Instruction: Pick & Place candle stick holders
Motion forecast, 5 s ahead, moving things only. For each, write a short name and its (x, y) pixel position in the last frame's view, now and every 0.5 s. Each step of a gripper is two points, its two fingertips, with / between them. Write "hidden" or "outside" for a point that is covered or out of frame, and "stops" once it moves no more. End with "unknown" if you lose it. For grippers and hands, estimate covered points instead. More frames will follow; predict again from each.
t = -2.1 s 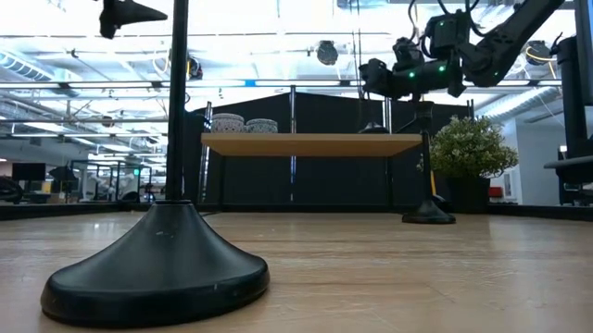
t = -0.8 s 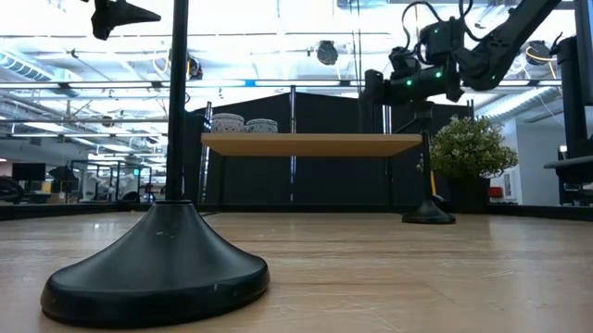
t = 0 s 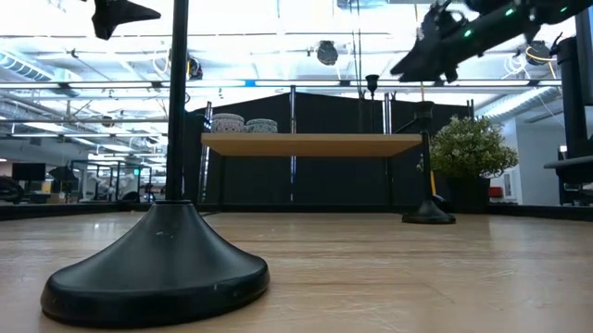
medium black candlestick holder: (427, 164) (427, 164) (427, 164) (427, 164) (427, 164) (427, 164) (415, 137) (396, 92) (384, 79) (387, 87) (388, 95)
robot's left gripper: (164, 17)/outside (163, 18)/outside (161, 26)/outside (161, 26)/outside (160, 26)/outside (160, 27)/outside (160, 27)/outside (166, 34)/(166, 6) stops
robot's right gripper: (391, 73)/(398, 80) (398, 19)/(395, 39) (427, 61)/(426, 78) (425, 101)/(424, 110) (420, 108)/(420, 115) (422, 128)/(421, 129) (414, 57)/(414, 57) (407, 20)/(407, 20) (395, 53)/(395, 53) (399, 55)/(399, 55) (395, 65)/(395, 66)

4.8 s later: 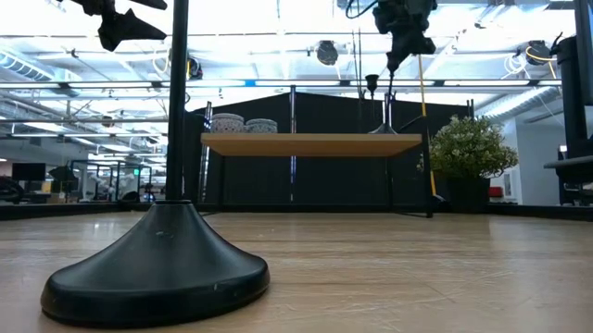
robot's left gripper: (168, 37)/(168, 10) (168, 37)/(168, 10) (168, 37)/(168, 11) (168, 37)/(168, 11) (168, 37)/(168, 11) (168, 37)/(168, 9) (178, 22)/outside outside outside outside outside
robot's right gripper: (395, 65)/(395, 66) (396, 65)/(396, 65) (395, 64)/(395, 64) (395, 63)/(395, 64) (388, 61)/(392, 66) (386, 46)/(390, 52) (400, 7)/(401, 10) outside (450, 5)/(450, 6) (487, 8)/(487, 8) (492, 6)/(492, 6)

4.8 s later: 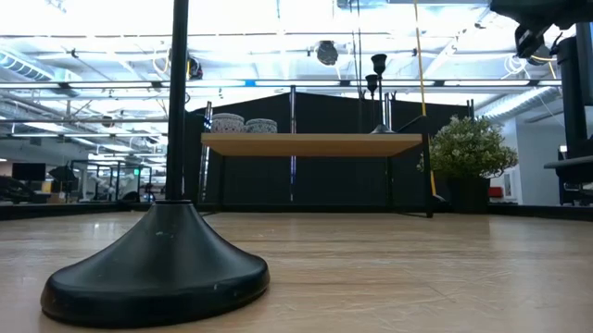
tall black candlestick holder: (167, 165) (167, 165) (167, 165) (166, 160) (171, 146) (208, 116) (273, 70) (323, 35) (315, 43) stops
robot's left gripper: outside outside outside (146, 24)/outside (146, 47)/outside (261, 20)/(263, 18) outside outside (286, 14)/(286, 14) stops
robot's right gripper: (492, 6)/(492, 6) (492, 7)/(492, 7) (492, 8)/(492, 8) (492, 8)/(492, 8) (492, 7)/(492, 8) (492, 7)/(492, 8) (492, 8)/(492, 8) outside outside (350, 2)/(350, 2) (321, 23)/(323, 24)

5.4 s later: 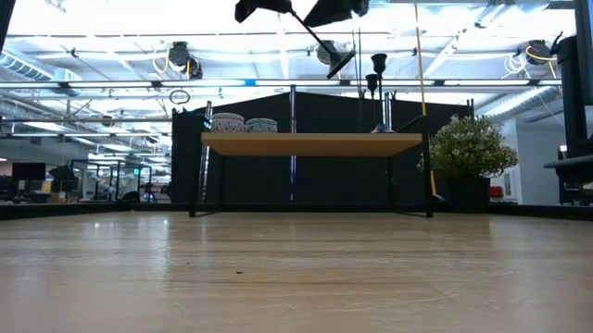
tall black candlestick holder: (319, 40) (322, 35) (324, 40) (329, 42) (327, 36) (326, 51) (326, 70) (327, 86) (329, 93) stops
robot's left gripper: (287, 10)/(287, 10) (290, 4)/(290, 4) (294, 8)/(294, 8) (296, 15)/(298, 10) outside outside (216, 5)/outside stops
robot's right gripper: (306, 26)/(312, 28) (299, 28)/(305, 30) (301, 28)/(301, 28) (305, 33)/(305, 33) (306, 25)/(306, 25) (311, 19)/(312, 19) (317, 59)/(317, 59) (323, 81)/(323, 81) (327, 93)/(328, 93) (332, 97)/(332, 97) (321, 99)/(322, 100)

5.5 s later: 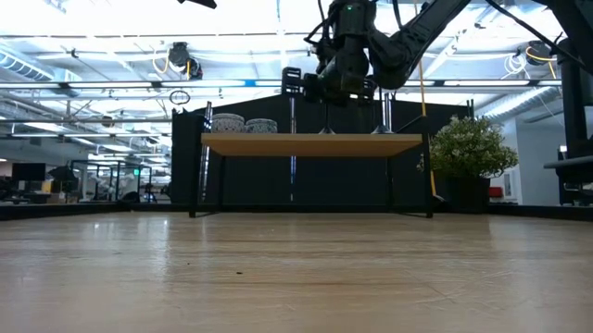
robot's right gripper: (313, 98)/(322, 100) (312, 89)/(321, 90) (325, 89)/(334, 88) (331, 85)/(342, 84) (332, 71)/(337, 70) (331, 84)/(331, 84) (325, 102)/(325, 102) (310, 120)/(310, 120) (318, 127)/(318, 127) (319, 135)/(319, 135) (322, 137)/(322, 137)

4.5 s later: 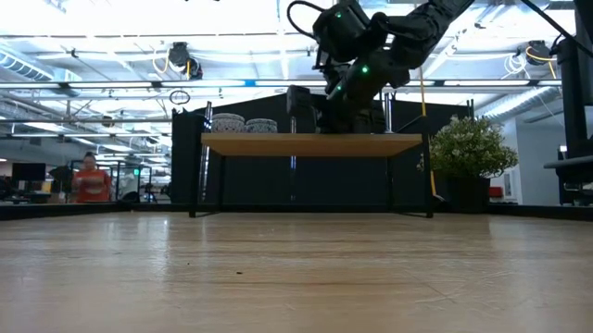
tall black candlestick holder: (334, 95) hidden hidden hidden hidden (347, 100) stops
robot's left gripper: outside outside outside outside outside outside outside (158, 6)/outside (146, 42)/(140, 23) (147, 50)/(139, 31) (153, 59)/(141, 39)
robot's right gripper: (319, 135)/(319, 135) (322, 137)/(322, 137) (327, 139)/(327, 139) (338, 136)/(338, 136) (339, 125)/(339, 125) (332, 74)/(332, 74) (406, 56)/(406, 56) (432, 55)/(432, 55) (440, 102)/(440, 102) (438, 90)/(438, 90) (439, 87)/(439, 87)

